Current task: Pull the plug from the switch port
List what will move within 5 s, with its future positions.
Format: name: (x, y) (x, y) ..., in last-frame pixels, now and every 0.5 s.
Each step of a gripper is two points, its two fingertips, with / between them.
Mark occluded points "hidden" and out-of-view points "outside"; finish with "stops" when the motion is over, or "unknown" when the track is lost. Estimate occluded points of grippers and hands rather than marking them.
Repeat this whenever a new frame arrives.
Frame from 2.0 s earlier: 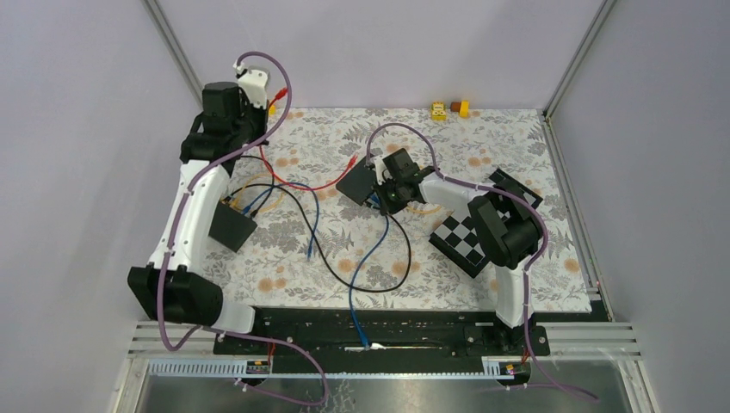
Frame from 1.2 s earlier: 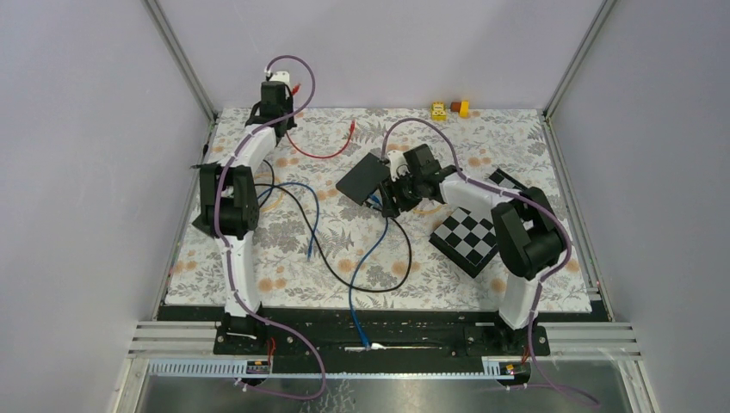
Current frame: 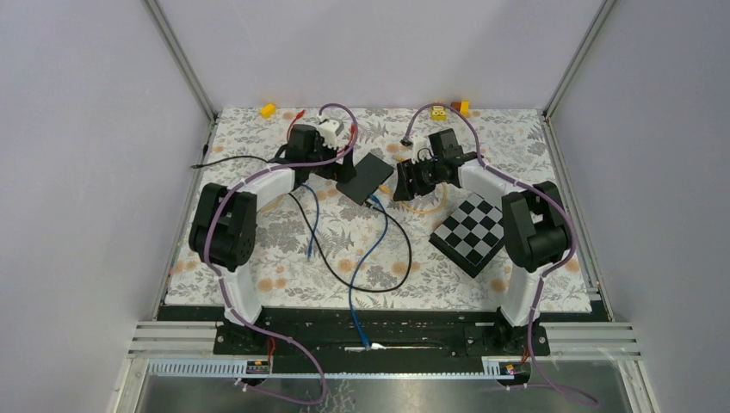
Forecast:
robot's left gripper: (331, 164)/(355, 172) (341, 164)/(363, 170) (353, 170)/(371, 174) (353, 188)/(365, 191) (345, 199)/(363, 206) (351, 185)/(370, 192) (353, 188)/(370, 194) (353, 191)/(369, 197) (354, 191)/(369, 197) (353, 191)/(371, 200) (353, 192)/(374, 205)
robot's right gripper: (394, 199)/(406, 193) (394, 187)/(405, 184) (390, 189)/(399, 189) (387, 196)/(392, 197) stops

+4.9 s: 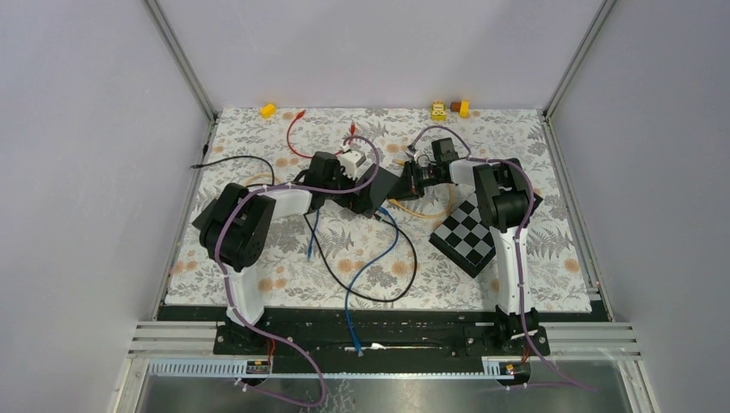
yellow cable: (423, 195) (423, 195) (423, 195) (423, 195) (423, 195) (423, 195) (423, 195) (424, 196) (425, 196) (430, 194) (432, 171)
robot's left gripper: (352, 192)/(373, 205) (354, 189)/(376, 203) (357, 187)/(378, 202) (364, 185)/(386, 202) (368, 183)/(389, 202) (364, 184)/(385, 203) (366, 186)/(384, 200) (367, 186)/(385, 198) (367, 186)/(385, 198) (366, 188)/(388, 202) (360, 179)/(383, 194)
robot's right gripper: (388, 198)/(389, 200) (388, 199)/(389, 200) (388, 199)/(389, 200) (389, 199)/(390, 200) (389, 199)/(390, 201) (389, 199)/(390, 200) (390, 200)/(391, 201) (391, 200)/(392, 201) (392, 202)/(393, 202) (398, 200)/(399, 200) (401, 172)/(402, 172)

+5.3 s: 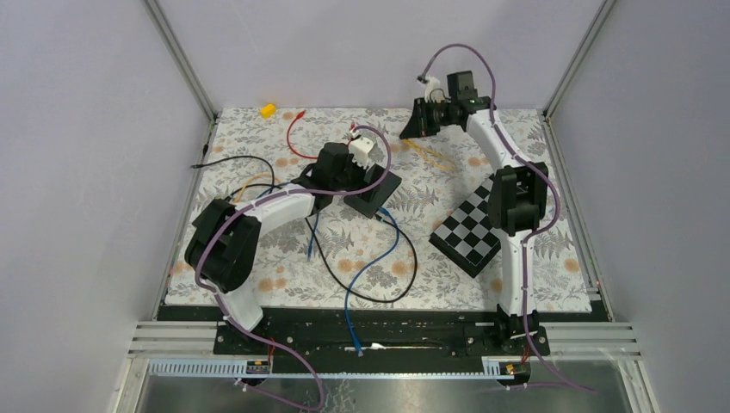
robot's left gripper: (355, 171)/(379, 187) (350, 175)/(374, 191) (349, 175)/(373, 190) (345, 175)/(370, 190) (337, 175)/(363, 189) (329, 176)/(355, 188) (340, 179)/(363, 188) (349, 187)/(370, 192) (351, 197)/(368, 199) stops
robot's right gripper: (400, 138)/(402, 137) (409, 141)/(410, 140) (410, 143)/(412, 143) (402, 141)/(411, 140) (397, 136)/(418, 134) (405, 167)/(425, 162) (406, 203)/(423, 199) (394, 218)/(408, 216) (391, 215)/(401, 214) (384, 202)/(394, 202) (376, 183)/(386, 184)

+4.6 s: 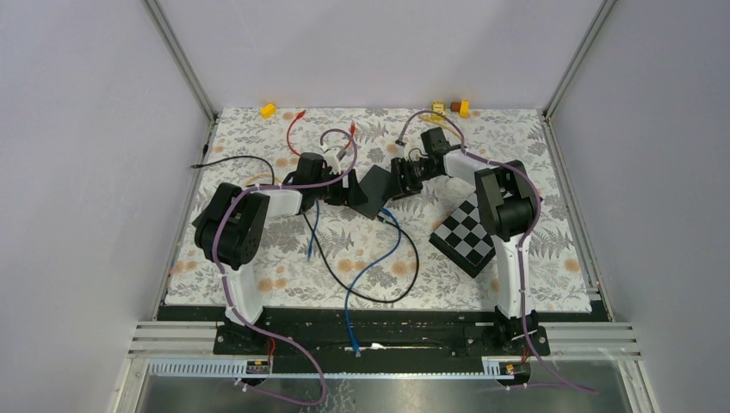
blue cable: (372, 281) (378, 275) (384, 268) stops
robot's right gripper: (382, 199)/(392, 199) (376, 182)/(386, 183) (388, 198)/(398, 196) (387, 201)/(395, 200) (388, 200)/(392, 201) (386, 199)/(390, 201) stops

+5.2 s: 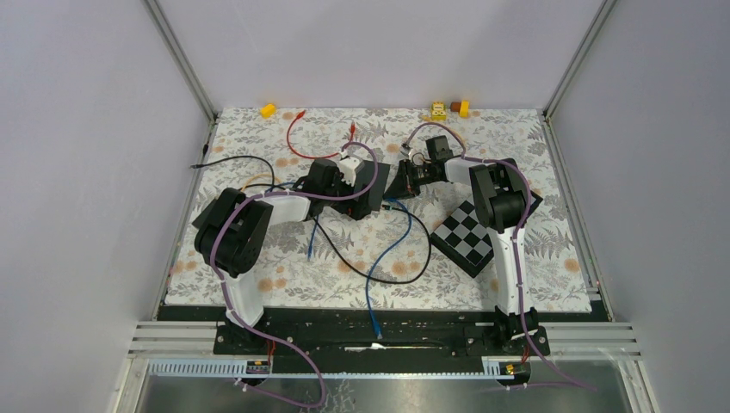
blue cable: (387, 266) (387, 266) (387, 266) (387, 266) (387, 266) (387, 266) (387, 266) (389, 268) (401, 247) (413, 223) (426, 193)
robot's left gripper: (350, 199)/(371, 211) (350, 186)/(371, 202) (365, 190)/(384, 212) (362, 191)/(380, 213) stops
robot's right gripper: (383, 198)/(385, 199) (383, 198)/(384, 199) (383, 198)/(384, 199) (383, 199)/(384, 199) (384, 198)/(385, 199) (384, 199)/(386, 200) (385, 200)/(386, 201) (389, 201)/(391, 202) (396, 195)/(397, 196) (425, 138)/(427, 138) (440, 117)/(443, 116)

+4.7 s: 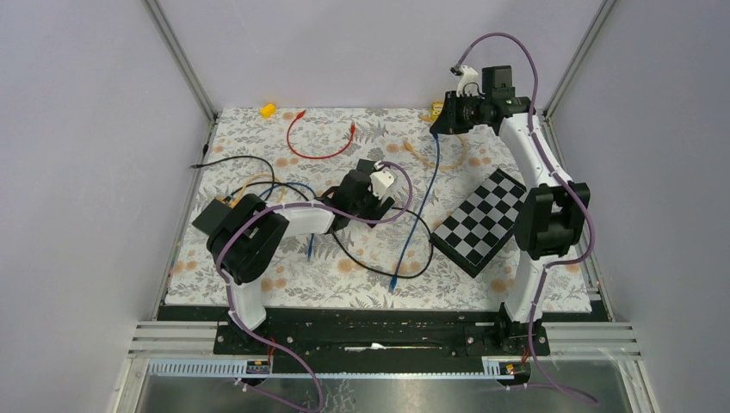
blue cable: (417, 211) (432, 178) (433, 168) (430, 187) (429, 190) (430, 185) (436, 168) (442, 151) (443, 118) (457, 117) (477, 131)
black cable: (346, 229) (353, 214) (355, 209) (353, 213) (352, 215) (351, 216) (349, 218) stops
checkerboard: (486, 221) (500, 210) (504, 204) stops
robot's left gripper: (361, 195)/(380, 213) (360, 196)/(380, 214) (361, 196)/(380, 215) (366, 194)/(383, 219) (384, 224)/(388, 248) (390, 241)/(391, 249) (388, 239)/(388, 239) (374, 255)/(374, 255) (371, 262)/(371, 263) stops
robot's right gripper: (431, 130)/(433, 130) (447, 93)/(450, 93) (446, 83)/(448, 83) (443, 109)/(445, 109) (441, 119)/(443, 119) (440, 122)/(442, 121) (441, 118)/(443, 118) (449, 78)/(452, 77) (445, 47)/(448, 47) (451, 49)/(454, 48) (419, 84)/(421, 82)

